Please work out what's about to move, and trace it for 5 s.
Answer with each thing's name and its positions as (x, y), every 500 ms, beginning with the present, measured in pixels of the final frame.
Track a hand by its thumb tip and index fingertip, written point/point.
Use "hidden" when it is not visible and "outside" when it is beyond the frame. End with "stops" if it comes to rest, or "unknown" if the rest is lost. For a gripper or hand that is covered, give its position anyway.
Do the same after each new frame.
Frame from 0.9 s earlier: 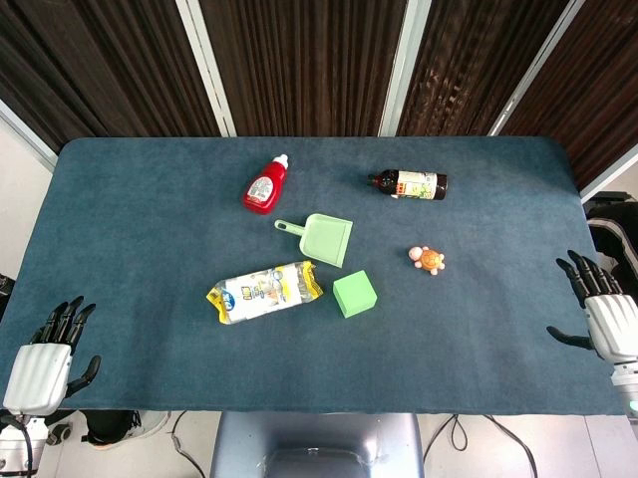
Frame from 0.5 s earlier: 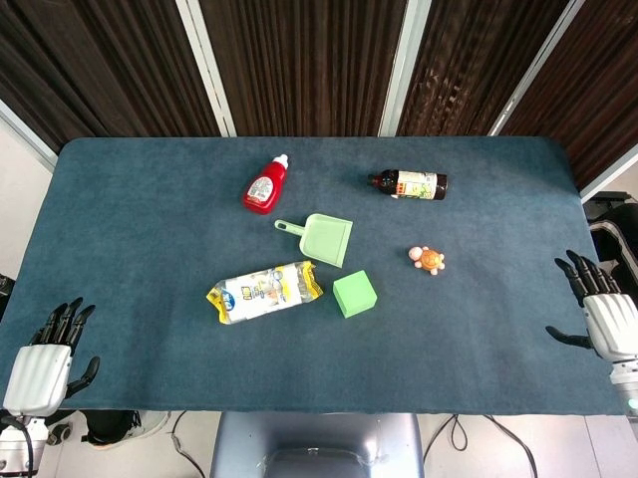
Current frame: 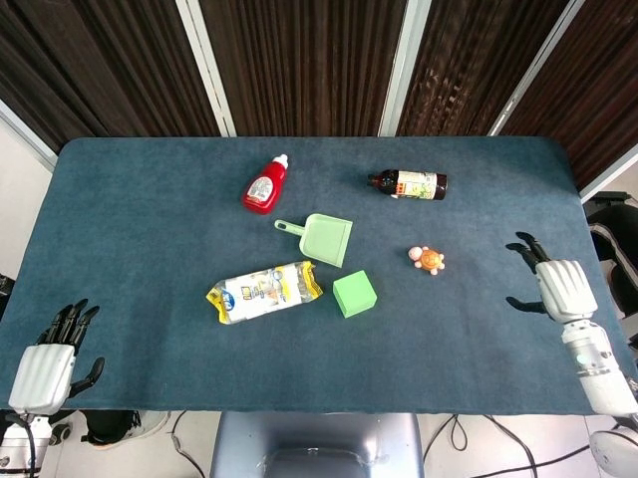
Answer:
left robot hand: (101, 360)/(98, 308) (96, 361)/(91, 309) (90, 363)/(83, 311) (89, 366)/(82, 314) (89, 368)/(82, 316) stops
right robot hand: (507, 299)/(506, 246) (459, 286)/(453, 247) (444, 281)/(439, 249) (434, 272)/(433, 252) (432, 271)/(432, 255) (435, 269)/(432, 251) (435, 274)/(434, 241) (428, 279)/(420, 237) (425, 270)/(422, 250) (425, 269)/(423, 253) (430, 272)/(429, 251)

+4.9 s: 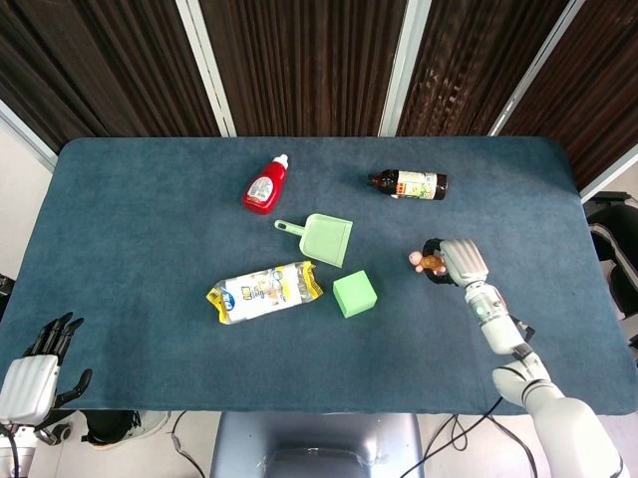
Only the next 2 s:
right robot hand: (426, 270)/(424, 254) (449, 282)/(448, 237) (502, 301)/(509, 236) (561, 320)/(576, 252) (561, 325)/(572, 257)

